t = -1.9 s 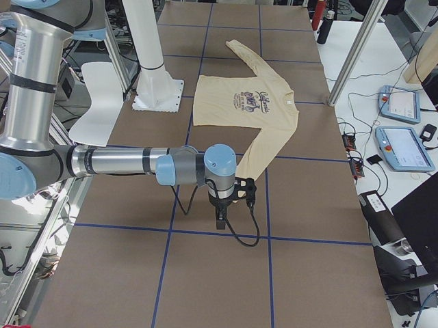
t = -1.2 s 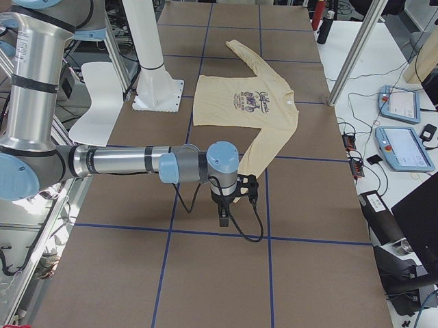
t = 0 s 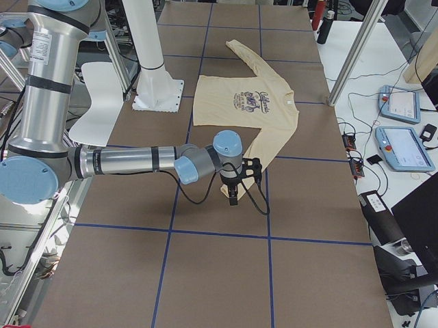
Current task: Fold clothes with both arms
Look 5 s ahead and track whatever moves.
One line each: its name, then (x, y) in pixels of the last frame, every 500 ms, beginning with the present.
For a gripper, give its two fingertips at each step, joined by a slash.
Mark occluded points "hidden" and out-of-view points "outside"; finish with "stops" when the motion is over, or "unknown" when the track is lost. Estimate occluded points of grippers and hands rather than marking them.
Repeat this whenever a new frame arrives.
pale yellow long-sleeve shirt: (251, 109) (251, 109) (251, 109) (251, 109) (251, 109) (251, 109) (251, 109) (251, 107) (251, 106) (250, 103) (250, 100)
robot's right gripper: (233, 182)/(234, 202) (234, 191)/(234, 209) (236, 190)/(237, 204) (237, 193)/(237, 204) (235, 194)/(236, 204) (235, 198)/(236, 200) (238, 188)/(238, 188) (250, 152)/(250, 152) (258, 125)/(258, 125) (266, 87)/(266, 88) (266, 65)/(266, 65)

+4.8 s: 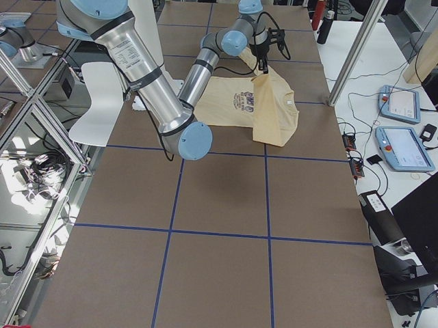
robot's left gripper: outside outside outside outside outside outside/(252, 1) (253, 9)/(245, 14) (243, 24)/(236, 29) (238, 34)/(231, 40) (234, 39)/(227, 44) (230, 42)/(226, 45)
robot's right gripper: (266, 73)/(266, 73) (270, 52)/(270, 52) (268, 44)/(268, 44) (270, 41)/(268, 44) (273, 34)/(268, 44) (268, 49)/(265, 60) (260, 82)/(260, 94) (252, 115)/(255, 130) (246, 128)/(250, 145) stops

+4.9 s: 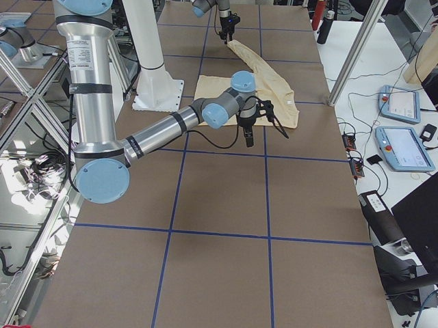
robot's left gripper: (230, 42)/(226, 45) (228, 44)/(227, 44) (236, 37)/(236, 37) (252, 35)/(252, 35) (259, 47)/(259, 47) (259, 71)/(259, 71) (254, 96)/(254, 96) (252, 100)/(252, 106) (247, 90)/(245, 98) (234, 69)/(230, 75) (219, 62)/(216, 69)
robot's right gripper: (246, 129)/(249, 146) (246, 129)/(249, 145) (246, 128)/(249, 145) (247, 128)/(250, 144) (247, 127)/(250, 144) (247, 127)/(250, 144) (247, 128)/(250, 144) (247, 127)/(250, 144) (248, 120)/(248, 137) (230, 108)/(228, 123) (211, 105)/(208, 119)

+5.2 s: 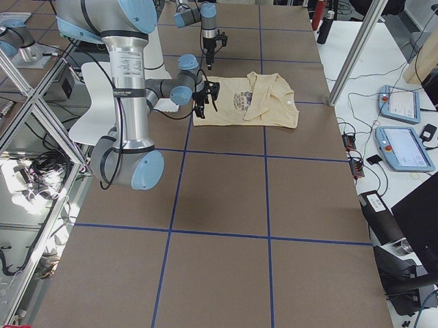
robot's left gripper: (212, 64)/(210, 70) (204, 70)/(203, 76) (200, 74)/(199, 78) stops
robot's right gripper: (207, 104)/(203, 118) (206, 103)/(202, 117) (206, 103)/(202, 117) (205, 103)/(201, 117) (205, 103)/(201, 117) (205, 103)/(201, 117) (203, 104)/(200, 117) (200, 111)/(196, 123) (196, 117)/(194, 124) stops

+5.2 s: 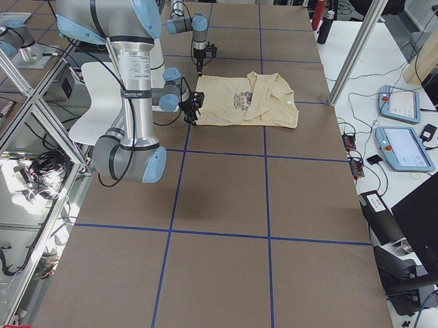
pale yellow long-sleeve shirt: (246, 101) (240, 98) (234, 96) (231, 94) (231, 94) (231, 94) (232, 94) stops
robot's left gripper: (200, 77)/(200, 77) (200, 77)/(200, 77) (196, 69)/(196, 70) (174, 44)/(174, 44) (187, 52)/(187, 52) (222, 48)/(222, 48) (235, 50)/(235, 50) (243, 63)/(243, 63) (246, 67)/(246, 67) (246, 63)/(245, 68) (236, 58)/(233, 65)
robot's right gripper: (196, 119)/(195, 125) (196, 118)/(196, 118) (193, 111)/(193, 111) (172, 96)/(172, 96) (190, 99)/(190, 99) (222, 92)/(222, 92) (237, 92)/(237, 92) (247, 100)/(247, 100) (252, 108)/(252, 109) (257, 105)/(255, 110) (258, 103)/(256, 116)

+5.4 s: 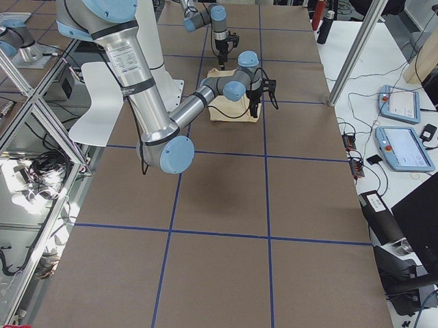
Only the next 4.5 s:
pale yellow long-sleeve shirt: (234, 95) (234, 95) (234, 95) (234, 95) (231, 95) (241, 91) (253, 87) (259, 85) stops
robot's left gripper: (223, 64)/(220, 72) (214, 70)/(211, 76) (212, 74)/(210, 77) (211, 75)/(211, 75) (226, 69)/(226, 69) (262, 66)/(262, 66) (283, 66)/(283, 67) (281, 61)/(278, 68) (274, 56)/(269, 64) (274, 56)/(269, 64)
robot's right gripper: (258, 104)/(255, 117) (258, 104)/(255, 117) (258, 103)/(255, 117) (258, 103)/(255, 117) (258, 103)/(255, 117) (258, 103)/(256, 117) (258, 103)/(255, 116) (258, 97)/(255, 110) (253, 92)/(249, 102) (248, 97)/(246, 104)

